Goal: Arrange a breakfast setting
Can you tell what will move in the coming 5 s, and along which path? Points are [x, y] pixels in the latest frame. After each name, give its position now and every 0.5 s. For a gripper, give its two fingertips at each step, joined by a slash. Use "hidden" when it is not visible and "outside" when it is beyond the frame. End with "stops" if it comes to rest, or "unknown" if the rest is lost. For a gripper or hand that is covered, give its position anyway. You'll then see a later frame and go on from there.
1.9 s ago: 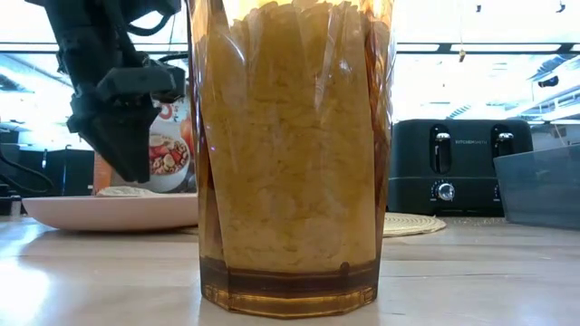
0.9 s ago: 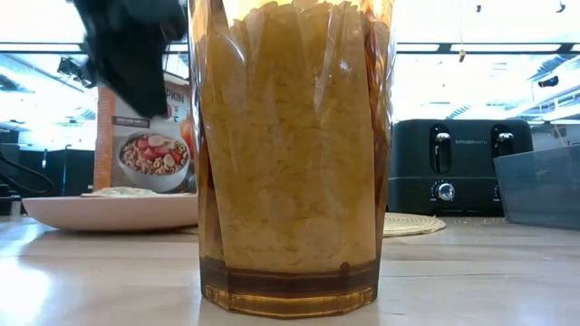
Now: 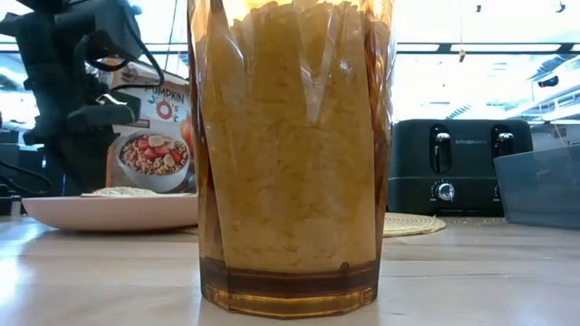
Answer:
robot's left gripper: [90, 189]/[102, 189] [144, 113]/[148, 103] [157, 56]/[150, 41] [150, 53]/[140, 40] [151, 51]/[140, 39] [145, 48]/[121, 17] [142, 6]/outside outside outside stops

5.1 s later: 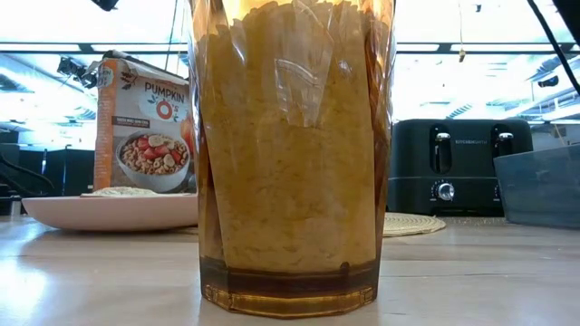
amber faceted glass: [290, 131] [290, 131] [290, 131] [290, 131] [290, 131] [290, 131] [290, 131] [286, 113] [306, 69] [343, 74] [337, 134]
robot's left gripper: outside outside outside outside [96, 24]/outside [163, 65]/outside [144, 103]/[92, 24] [141, 104]/[90, 24] [125, 19]/outside [204, 27]/outside [234, 62]/[249, 27]
robot's right gripper: outside outside outside outside outside outside outside/[345, 48] [317, 19]/[327, 35] outside [351, 52]/[351, 52] [345, 114]/[346, 115]

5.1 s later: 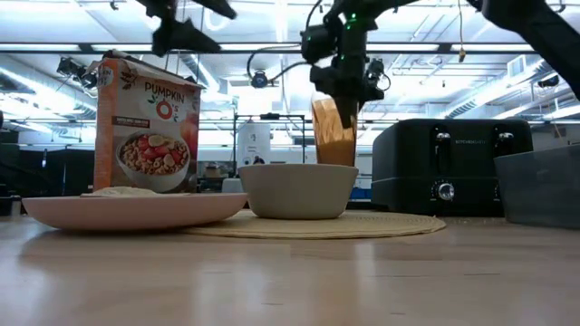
amber faceted glass: [335, 143] [335, 162] [335, 166] stops
robot's left gripper: [223, 52]/[235, 19] [204, 32]/[214, 0] [202, 34]/[214, 5] [202, 35]/[214, 5] [202, 34]/[215, 4] [195, 27]/outside [167, 11]/outside [163, 16]/outside [162, 15]/outside [163, 14]/outside [163, 10]/outside
robot's right gripper: [344, 122]/[345, 122] [342, 141]/[342, 141] [344, 142]/[344, 142] [342, 142]/[348, 143] [332, 115]/[340, 118] [290, 70]/[294, 76] [292, 158]/[293, 158] [287, 162]/[290, 163] [283, 162]/[286, 164] [366, 54]/[371, 65] outside

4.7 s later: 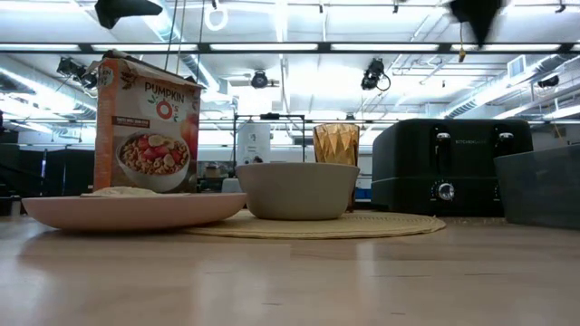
red and yellow apple: hidden hidden hidden hidden hidden hidden [487, 27] [350, 1] [318, 3] [301, 5] [299, 8]
robot's left gripper: [164, 12]/outside [163, 10]/outside [177, 8]/outside [182, 18]/outside [183, 18]/outside [184, 16]/outside outside outside outside outside outside
robot's right gripper: [465, 29]/[471, 48] outside outside outside outside outside outside/[462, 43] outside/[331, 5] outside/[297, 16] outside/[287, 19] outside/[288, 22]

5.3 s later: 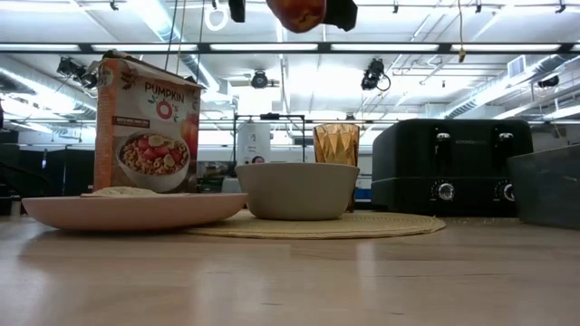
red and yellow apple: [298, 8] [258, 30] [257, 108] [257, 140] [249, 167] [248, 184] [245, 188] stops
robot's left gripper: outside outside [269, 80]/[270, 80] [265, 116]/[266, 115] [262, 153]/[263, 153] [258, 162]/[259, 162] [257, 160]/[258, 160] [250, 162]/[254, 163] [252, 129]/[259, 129] [257, 21]/[257, 1] outside
robot's right gripper: outside/[288, 18] outside outside outside outside outside outside outside outside outside outside

